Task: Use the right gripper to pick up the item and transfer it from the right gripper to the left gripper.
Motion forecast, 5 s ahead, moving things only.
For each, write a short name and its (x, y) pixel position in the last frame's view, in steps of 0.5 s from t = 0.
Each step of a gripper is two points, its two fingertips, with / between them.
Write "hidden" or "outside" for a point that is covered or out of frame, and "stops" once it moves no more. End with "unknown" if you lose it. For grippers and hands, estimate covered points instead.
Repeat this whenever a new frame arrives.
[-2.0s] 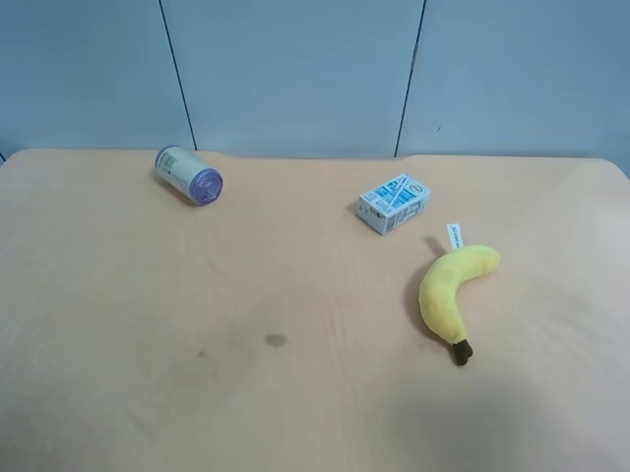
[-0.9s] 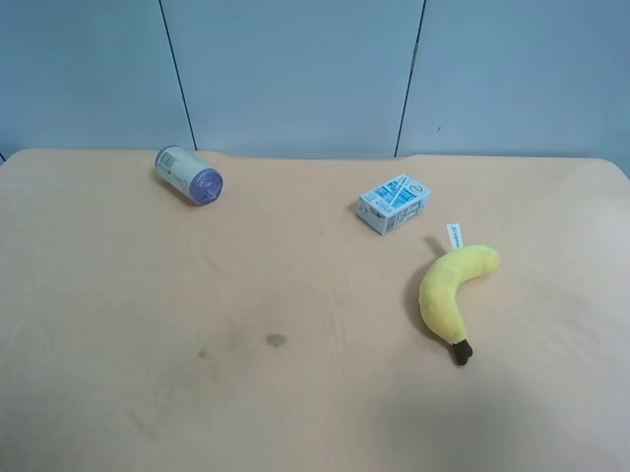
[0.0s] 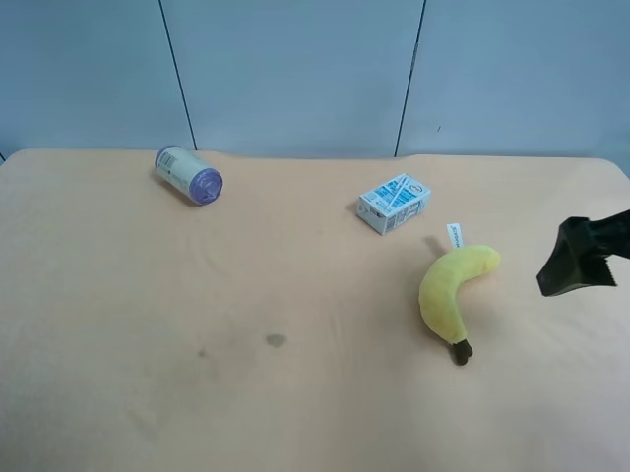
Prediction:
yellow plush banana: (450, 293) (450, 293) (450, 293) (455, 293) (461, 293) (458, 268) (431, 247) (326, 235) (258, 244) (228, 266) (201, 288)
right gripper: (542, 292)/(628, 287) (465, 308)/(549, 298) (429, 315)/(504, 307) (436, 319)/(489, 312) (448, 321)/(474, 314) (448, 293)/(473, 284) (429, 279)/(454, 267) (339, 282)/(364, 266) (284, 298)/(311, 277) (262, 320)/(288, 297) (241, 344)/(266, 319)

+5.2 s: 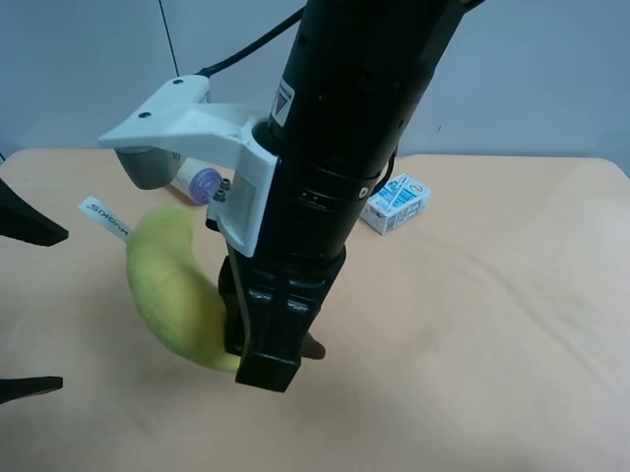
yellow plush banana: (193, 295) (143, 306) (118, 311) (104, 315) (100, 326) (101, 345) stops
left gripper: (67, 234)/(62, 382) (96, 216)/(90, 362) (106, 225)/(93, 360) (77, 266)/(73, 297) stops
right gripper: (234, 351)/(259, 325) (193, 368)/(221, 340) (168, 374)/(199, 343) (160, 371)/(191, 340) (148, 414)/(193, 348) (227, 352)/(244, 276) (368, 328)/(413, 185) outside outside (623, 337)/(628, 329) outside

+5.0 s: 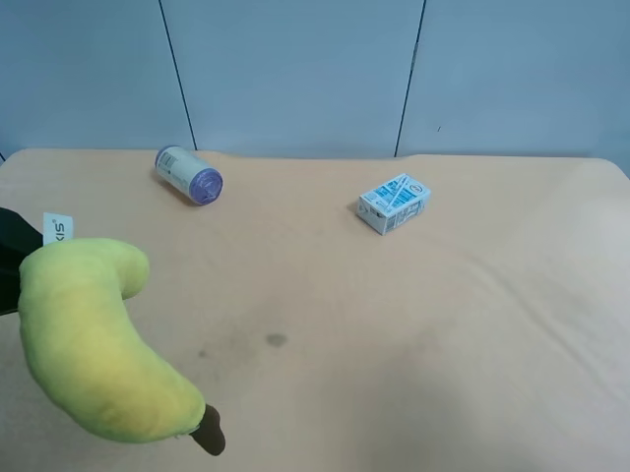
yellow plush banana: (101, 346) (102, 345) (118, 314) (154, 252) (193, 205) (196, 227) (215, 239) (226, 246) (226, 260) stops
left gripper: (77, 267)/(73, 299) (78, 267)/(74, 298) (85, 247)/(81, 279) (107, 216)/(103, 246) (149, 192)/(142, 218) (168, 212)/(158, 231) (183, 237)/(164, 264) (140, 219)/(108, 255) (65, 180)/(15, 230) outside outside

